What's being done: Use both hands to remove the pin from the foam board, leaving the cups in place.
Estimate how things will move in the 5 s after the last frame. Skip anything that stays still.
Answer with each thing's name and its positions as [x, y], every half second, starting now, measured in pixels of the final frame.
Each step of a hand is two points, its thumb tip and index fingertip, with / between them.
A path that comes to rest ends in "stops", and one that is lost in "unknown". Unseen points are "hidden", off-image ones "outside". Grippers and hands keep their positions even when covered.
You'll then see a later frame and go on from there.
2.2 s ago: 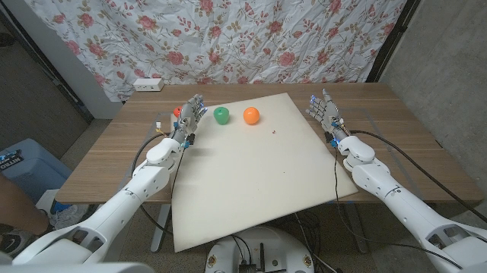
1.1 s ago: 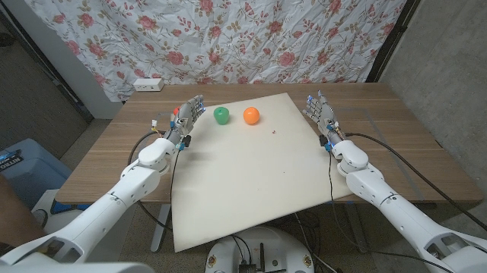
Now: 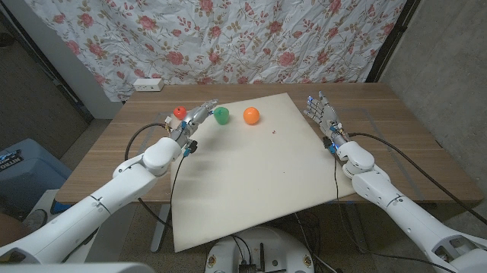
left robot hand: [213, 105]/[217, 100] [227, 110]/[227, 105] [238, 116]/[235, 110] [245, 124]/[242, 116] [251, 131]/[248, 122] [253, 137]/[251, 128] [254, 143]/[253, 133] [254, 146]/[252, 136] stops
right robot hand: [320, 92]/[310, 98] [319, 92]/[309, 97] [318, 91]/[308, 97] [317, 91]/[307, 96] [317, 92]/[307, 96] [315, 92]/[306, 97] [313, 93]/[304, 98] [310, 93]/[301, 99] [302, 99]/[296, 99] [293, 107]/[291, 99] [289, 110]/[286, 100]

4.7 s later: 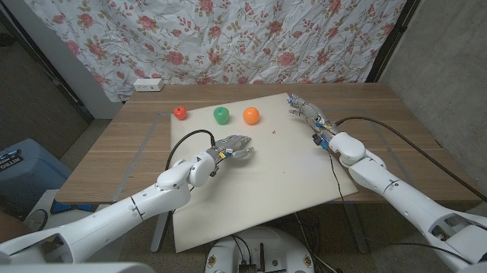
right robot hand: [289, 111]/[288, 99] [289, 109]/[284, 100] [283, 106]/[280, 102] [275, 111]/[279, 102] [274, 118]/[277, 105] [273, 121]/[276, 108] [273, 123]/[275, 108] [273, 125]/[275, 110] [274, 128]/[275, 114] [274, 131]/[275, 117] [274, 132]/[275, 120]

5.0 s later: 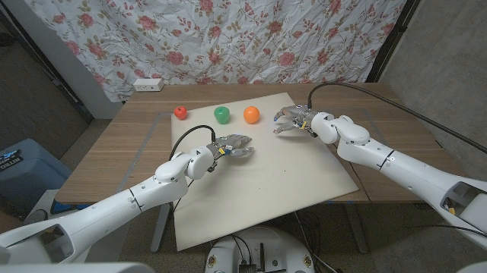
right robot hand: [274, 132]/[275, 120] [275, 133]/[275, 124] [276, 134]/[274, 127] [277, 134]/[274, 129] stops

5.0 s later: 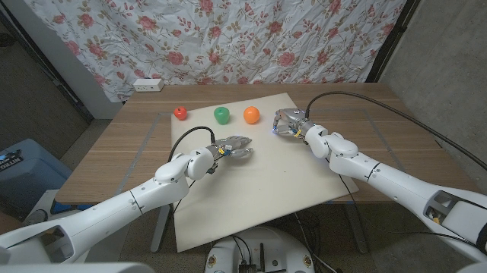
left robot hand: [253, 149]/[252, 140] [253, 149]/[252, 140] [252, 149]/[252, 140] [252, 149]/[252, 140] [251, 149]/[252, 140] [251, 149]/[252, 140] [250, 149]/[250, 140] [248, 145]/[249, 137] [245, 139]/[246, 131] [242, 133]/[241, 125] [237, 126]/[237, 119]
right robot hand: [275, 132]/[274, 131] [275, 131]/[274, 130] [275, 130]/[274, 128] [275, 129]/[274, 127] [275, 126]/[275, 125] [275, 124]/[275, 122] [277, 123]/[278, 121] [278, 123]/[279, 121] stops

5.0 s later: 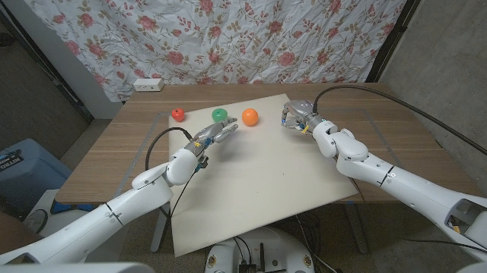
left robot hand: [237, 126]/[237, 119] [233, 119]/[232, 113] [226, 114]/[225, 108] [218, 111]/[218, 106] [214, 111]/[213, 106] [212, 111]/[210, 106] [212, 112]/[211, 107] [210, 112]/[208, 107] [208, 112]/[205, 107] [205, 111]/[203, 106] [204, 110]/[202, 105]
right robot hand: [282, 124]/[282, 123] [283, 125]/[283, 124] [284, 127]/[283, 125] [283, 129]/[282, 127] [281, 131]/[280, 128] [279, 132]/[278, 130] [277, 134]/[275, 129] [275, 134]/[275, 126] [273, 133]/[274, 122] [273, 131]/[275, 117] [272, 130]/[275, 114]

